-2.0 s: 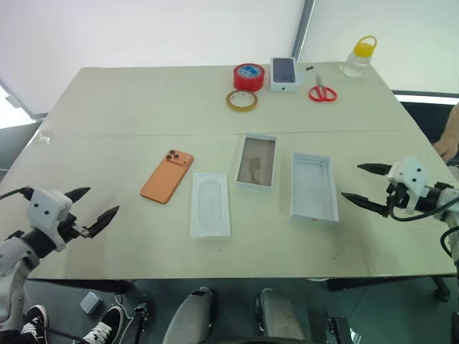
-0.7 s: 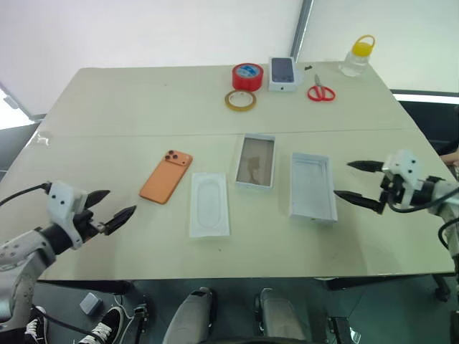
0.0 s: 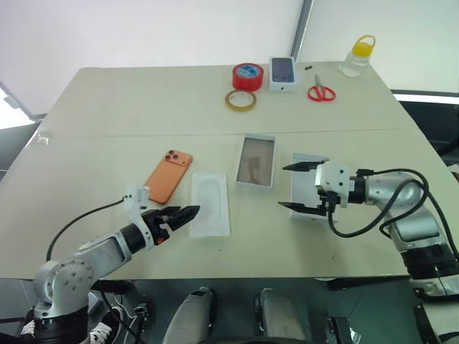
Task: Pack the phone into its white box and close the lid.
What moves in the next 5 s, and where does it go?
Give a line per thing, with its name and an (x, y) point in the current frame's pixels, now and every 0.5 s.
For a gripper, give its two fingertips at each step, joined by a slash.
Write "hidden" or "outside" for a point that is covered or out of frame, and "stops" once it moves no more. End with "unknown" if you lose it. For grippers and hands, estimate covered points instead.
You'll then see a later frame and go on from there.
white insert tray: (210, 204) (213, 205) (214, 203) (203, 191) (195, 175) (197, 166) (212, 172) (233, 180) (236, 188) (240, 189) (245, 189)
white box base with brown interior: (256, 163) (256, 163) (256, 163) (256, 163) (249, 171) (235, 188) (238, 190) (238, 190) (238, 190) (240, 190) (245, 191)
left gripper: (181, 207)/(200, 206) (203, 209)/(208, 206) (199, 208)/(203, 206) (188, 195)/(191, 193) (180, 178)/(183, 177) (182, 171)/(185, 169) (196, 177)/(199, 175) (217, 183)/(220, 181) (214, 182)/(223, 179) (164, 166)/(184, 172) (164, 166)/(186, 172)
right gripper: (282, 168)/(278, 203) (281, 166)/(277, 200) (278, 163)/(273, 198) (261, 165)/(256, 195) (242, 183)/(238, 201) (234, 211)/(232, 217) (249, 190)/(249, 215) (274, 173)/(270, 198) (262, 163)/(257, 186) (224, 181)/(226, 184) (231, 182)/(233, 186)

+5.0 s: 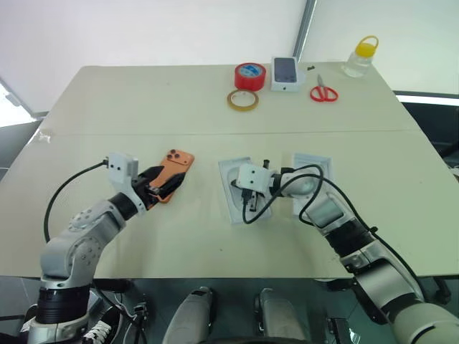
white insert tray: (245, 189) (245, 190) (245, 190) (226, 190) (223, 189) (223, 189) (219, 190) stops
white box base with brown interior: (245, 191) (245, 191) (245, 191) (226, 191) (223, 191) (223, 191) (219, 192) stops
white box lid: (313, 188) (313, 188) (313, 188) (313, 188) (313, 188) (313, 188) (306, 186) (306, 186) (306, 186) (306, 186) (302, 184)
left gripper: (164, 166)/(186, 172) (166, 164)/(188, 170) (168, 161)/(189, 169) (169, 161)/(191, 168) (140, 162)/(161, 166) (143, 173)/(150, 171) (149, 180)/(160, 176) (151, 186)/(167, 182) (157, 187)/(166, 183) (160, 191)/(165, 188) (158, 188)/(162, 185)
right gripper: (231, 182)/(233, 186) (247, 189)/(249, 192) (268, 198)/(268, 200) (243, 207)/(244, 209) (236, 160)/(237, 162) (186, 183)/(187, 187) (170, 186)/(171, 190) (170, 186)/(171, 190) (173, 188)/(175, 192) (174, 187)/(175, 191) (171, 178)/(174, 183)

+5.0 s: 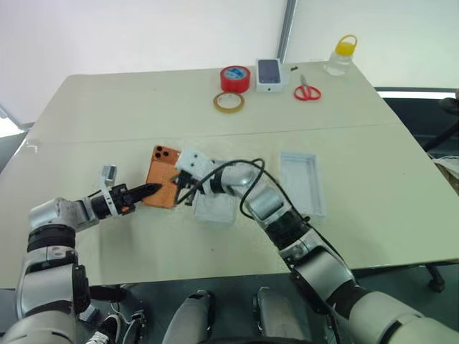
orange phone: (163, 177) (164, 169) (171, 165) (171, 165) (176, 165) (191, 154) (210, 158) (233, 169) (236, 172) (236, 173) (253, 179)
white insert tray: (216, 191) (214, 191) (219, 190) (221, 186) (228, 177) (231, 174) (233, 174) (236, 174) (236, 173) (236, 173) (253, 180)
white box base with brown interior: (216, 193) (214, 193) (219, 192) (221, 188) (228, 178) (231, 176) (233, 176) (236, 176) (236, 176) (236, 176) (253, 181)
white box lid: (302, 184) (302, 184) (306, 186) (307, 186) (308, 186) (310, 187) (312, 188) (313, 188) (313, 188) (313, 188) (327, 191)
left gripper: (158, 188)/(162, 185) (161, 180)/(164, 177) (169, 176)/(171, 173) (169, 177)/(172, 174) (175, 176)/(178, 174) (189, 165)/(192, 163) (208, 169)/(211, 166) (223, 168)/(229, 162) (212, 165)/(219, 157) (201, 170)/(207, 165) (229, 179)/(233, 177)
right gripper: (171, 178)/(174, 183) (204, 190)/(202, 218) (207, 211)/(207, 227) (212, 213)/(212, 222) (221, 202)/(221, 207) (225, 199)/(225, 203) (248, 179)/(245, 199) (266, 164)/(259, 186) (268, 157)/(260, 177) (262, 166)/(262, 172) (274, 176)/(275, 180)

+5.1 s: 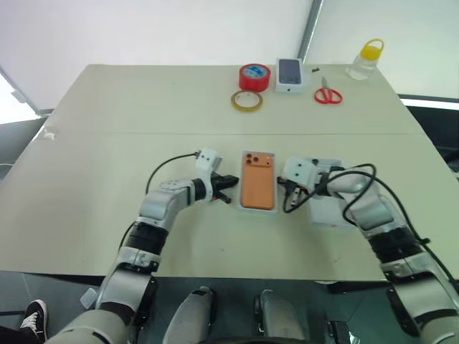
orange phone: (257, 181) (303, 196) (304, 197) (304, 196) (302, 196) (304, 196) (301, 195) stops
white insert tray: (257, 181) (303, 197) (304, 197) (304, 197) (302, 196) (304, 197) (301, 195) stops
white box base with brown interior: (257, 183) (303, 199) (304, 199) (304, 199) (302, 198) (304, 198) (301, 197) stops
white box lid: (331, 192) (357, 196) (358, 196) (358, 196) (361, 195) (368, 193) stops
left gripper: (236, 181)/(240, 179) (279, 199)/(283, 196) (280, 197)/(283, 195) (279, 195)/(283, 193) (263, 183)/(267, 181) (242, 171)/(249, 173) (222, 160)/(235, 173) (209, 150)/(225, 167) (205, 156)/(219, 178) (203, 163)/(214, 188) (203, 167)/(213, 194)
right gripper: (277, 178)/(278, 182) (321, 190)/(323, 193) (322, 191)/(324, 195) (322, 191)/(324, 195) (323, 182)/(325, 185) (326, 173)/(327, 177) (332, 151)/(322, 159) (345, 114)/(321, 119) (348, 138)/(325, 149) (351, 168)/(328, 179) (357, 188)/(331, 195)

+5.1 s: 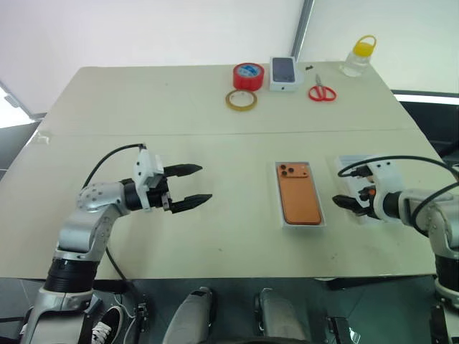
white box lid: (370, 191) (371, 190) (372, 188) (372, 187) (346, 155) (332, 139) (338, 146) (344, 154) (357, 177) (363, 191) (368, 196)
left gripper: (203, 168)/(213, 195) (205, 169)/(215, 197) (207, 170)/(217, 198) (208, 169)/(218, 197) (207, 167)/(219, 194) (207, 164)/(219, 190) (207, 163)/(220, 188) stops
right gripper: (358, 192)/(332, 199) (356, 187)/(333, 193) (350, 189)/(336, 194) (347, 189)/(342, 190) (327, 157)/(323, 158) (319, 140)/(315, 141) (327, 147)/(323, 148) (336, 154)/(331, 155) (348, 185)/(338, 179) (351, 193)/(335, 193) (372, 187)/(347, 194)

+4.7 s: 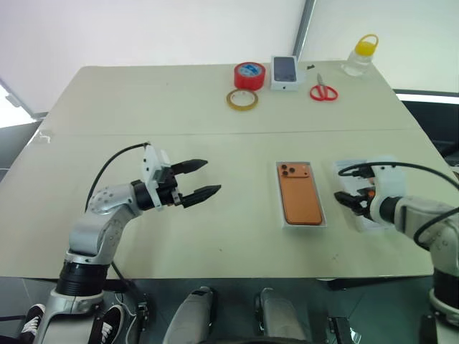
white box lid: (366, 195) (370, 197) (371, 198) (371, 198) (372, 198) (374, 194) (367, 180) (360, 166) (332, 141) (281, 136) (263, 168)
left gripper: (209, 161)/(222, 186) (209, 164)/(223, 188) (212, 164)/(227, 188) (212, 166)/(227, 189) (212, 168)/(227, 190) (214, 170)/(229, 195) (214, 170)/(229, 194) (214, 169)/(229, 193) (214, 168)/(229, 191) (212, 164)/(228, 187) (212, 160)/(227, 183)
right gripper: (356, 191)/(334, 194) (382, 185)/(357, 194) (380, 198)/(357, 211) (368, 202)/(347, 211) (362, 206)/(344, 212) (357, 200)/(342, 205) (350, 184)/(340, 190) (344, 168)/(338, 176) (320, 142)/(315, 147) (276, 142)/(272, 141) (260, 182)/(257, 180)

